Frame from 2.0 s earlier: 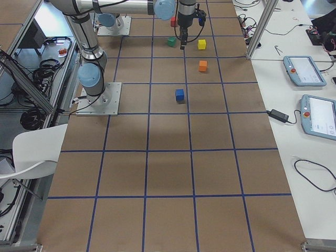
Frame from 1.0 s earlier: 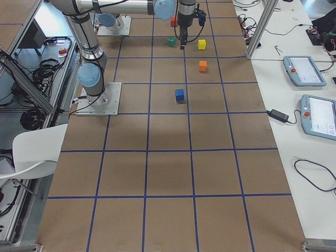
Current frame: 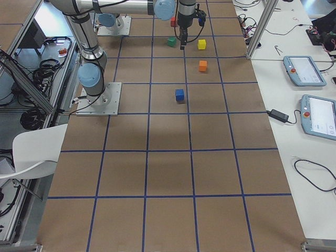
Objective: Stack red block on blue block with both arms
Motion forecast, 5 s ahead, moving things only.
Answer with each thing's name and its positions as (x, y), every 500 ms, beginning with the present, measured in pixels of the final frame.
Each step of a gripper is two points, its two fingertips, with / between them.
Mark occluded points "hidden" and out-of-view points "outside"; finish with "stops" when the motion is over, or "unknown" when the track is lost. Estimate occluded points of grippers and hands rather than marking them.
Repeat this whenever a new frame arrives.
red block: (174, 22) (174, 22) (174, 22) (174, 22) (174, 21) hidden hidden hidden (183, 42) (185, 49) (186, 54)
robot's left gripper: outside outside outside/(177, 5) (175, 10)/(173, 16) (173, 17)/(171, 23) (175, 20)/(173, 24) (178, 21)/(178, 25) (183, 26)/(183, 30) (182, 40)/(183, 44) (185, 49)/(186, 53) (187, 49)/(188, 55)

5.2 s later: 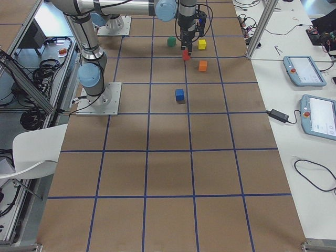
red block: (186, 55) (186, 55) (186, 55) (186, 55) (186, 55) (186, 55) (186, 55) (187, 53) (189, 49) (189, 55) (188, 62)
robot's left gripper: (189, 45)/(190, 53) (190, 26)/(191, 34) outside/(185, 6) outside outside outside stops
robot's right gripper: (182, 39)/(183, 50) (182, 42)/(183, 52) (189, 41)/(191, 51) (192, 41)/(194, 50) (189, 41)/(190, 51) (186, 46)/(187, 55) (185, 49)/(185, 58) (186, 52)/(186, 57) (189, 47)/(189, 52) (195, 48)/(194, 54) (189, 60)/(189, 66)

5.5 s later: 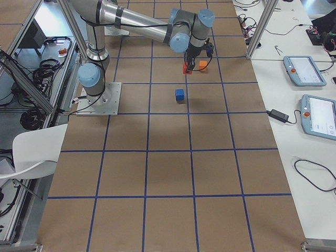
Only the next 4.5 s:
red block: (187, 69) (181, 85) (180, 88) stops
robot's right gripper: (184, 74)/(185, 81) (181, 84)/(182, 90) (180, 85)/(181, 92) (179, 86)/(180, 92) (179, 86)/(180, 93) (178, 84)/(181, 94) (183, 76)/(185, 87) (184, 53)/(186, 64) (182, 42)/(185, 53) (180, 37)/(183, 47)

